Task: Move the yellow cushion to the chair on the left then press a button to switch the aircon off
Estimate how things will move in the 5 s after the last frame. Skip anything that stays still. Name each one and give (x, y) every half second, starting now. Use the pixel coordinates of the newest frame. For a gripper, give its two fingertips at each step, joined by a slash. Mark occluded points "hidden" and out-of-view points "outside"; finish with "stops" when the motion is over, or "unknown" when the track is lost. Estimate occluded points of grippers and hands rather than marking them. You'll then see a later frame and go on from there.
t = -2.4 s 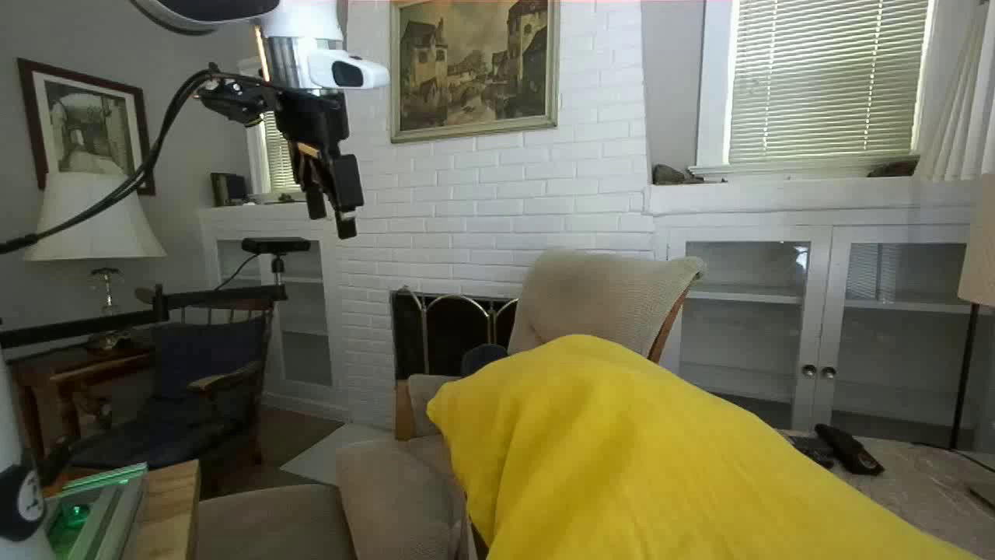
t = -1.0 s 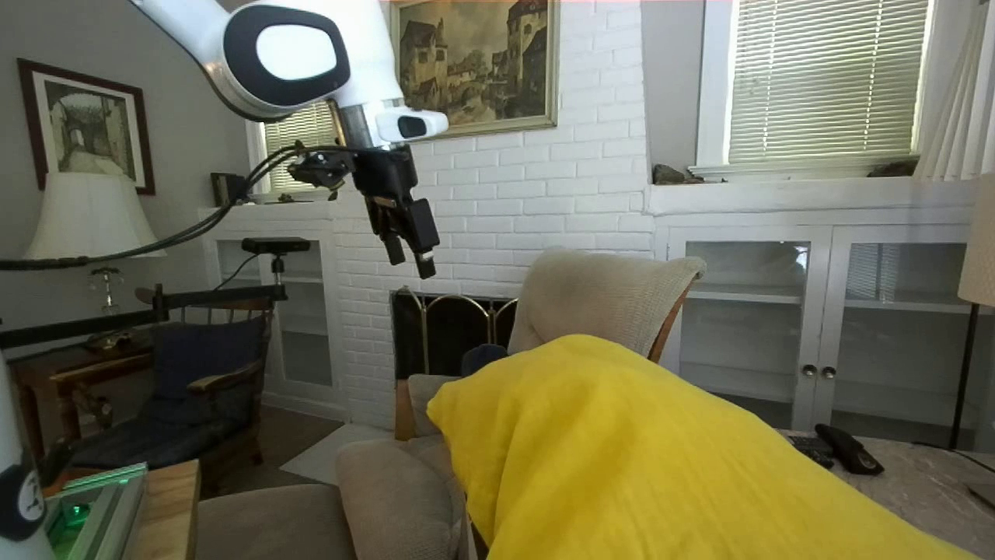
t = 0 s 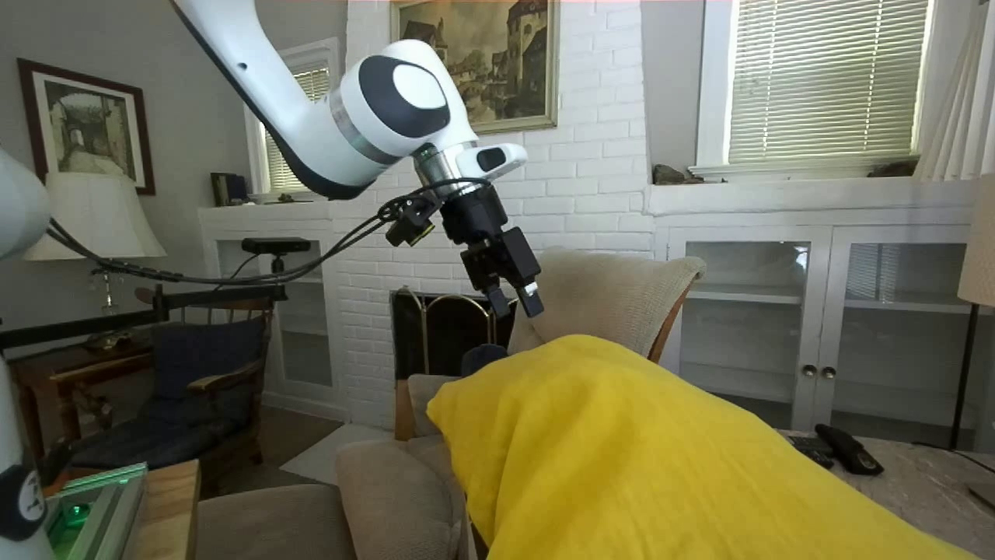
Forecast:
yellow cushion: (645, 474) (645, 474) (646, 478) (648, 480) (646, 476) (638, 463) (560, 372) (480, 318) (441, 317) (424, 323) (420, 354)
gripper: (535, 313)/(505, 314) (551, 338)/(521, 339) (558, 365)/(525, 366) (560, 380)/(538, 380) (551, 373)/(548, 373) (543, 337)/(543, 337) (508, 265)/(507, 265) (454, 236)/(454, 236) (419, 240)/(419, 240) (416, 250)/(416, 250) (421, 279)/(421, 279)

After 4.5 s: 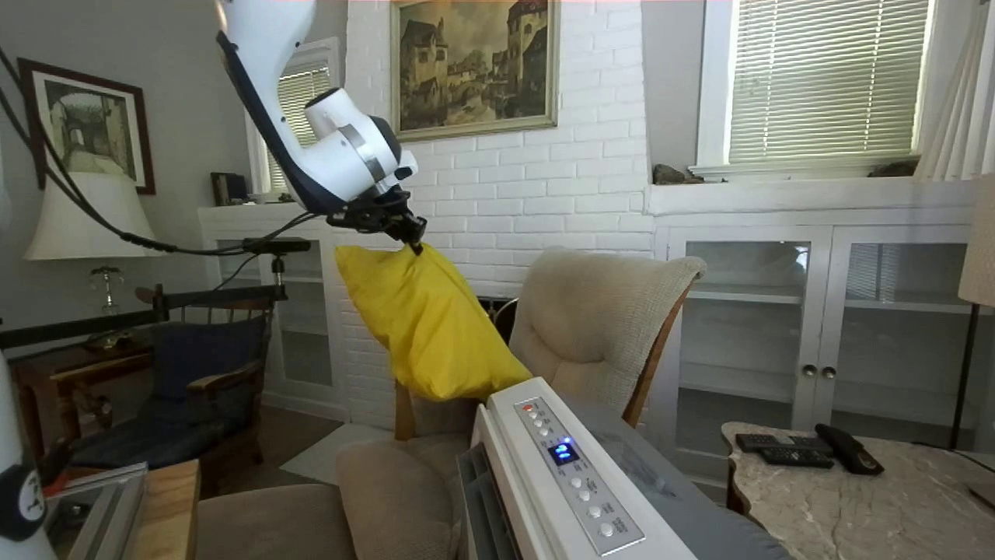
yellow cushion: (426, 324) (419, 356) (405, 403) (386, 444) stops
gripper: (417, 251)/(417, 251) (421, 282)/(421, 282) (424, 311)/(423, 311) (437, 315)/(423, 312) (446, 305)/(421, 298) (456, 283)/(431, 275) (488, 255)/(465, 250) (517, 258)/(495, 259) (518, 278)/(499, 278) (525, 298)/(508, 296) (525, 299)/(508, 296)

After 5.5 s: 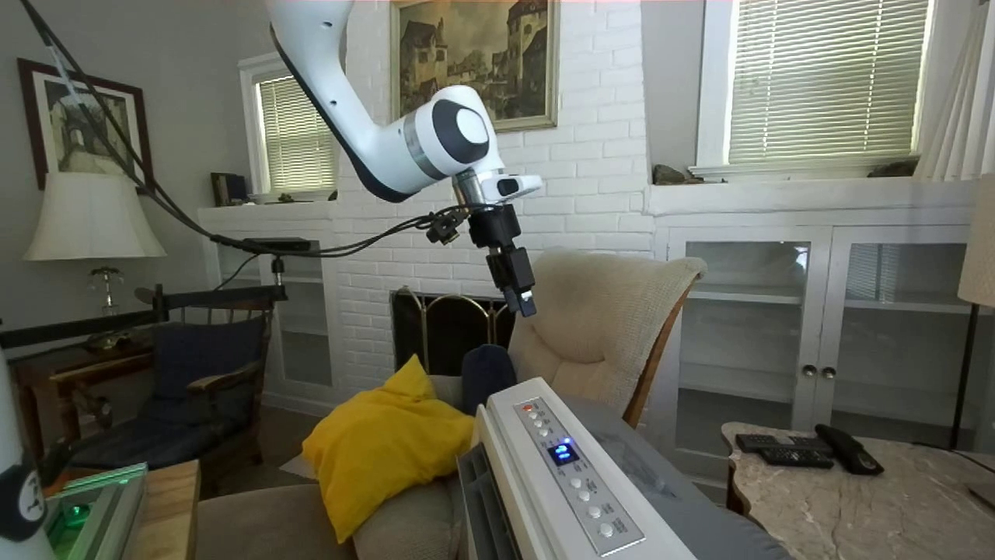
gripper: (530, 312)/(517, 309) (527, 332)/(523, 331) (516, 347)/(516, 347) (507, 362)/(507, 362) (508, 371)/(508, 371) (512, 382)/(512, 382) (512, 389)/(512, 389) (515, 393)/(515, 393) (519, 399)/(519, 398) stops

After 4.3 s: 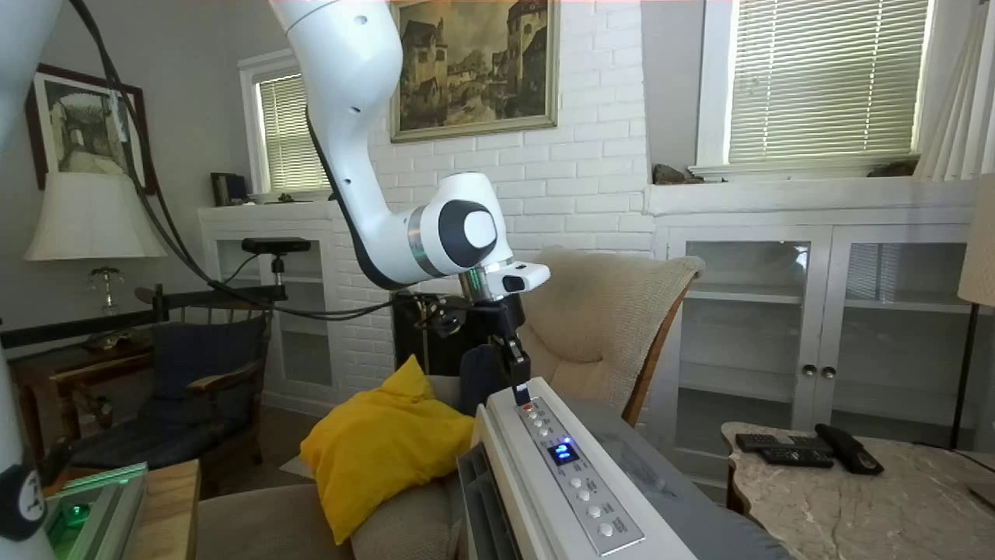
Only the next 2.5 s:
gripper: (523, 401)/(523, 401) (524, 405)/(524, 404) (524, 405)/(524, 405) (526, 396)/(526, 396) (532, 356)/(526, 351) (520, 310)/(507, 307)

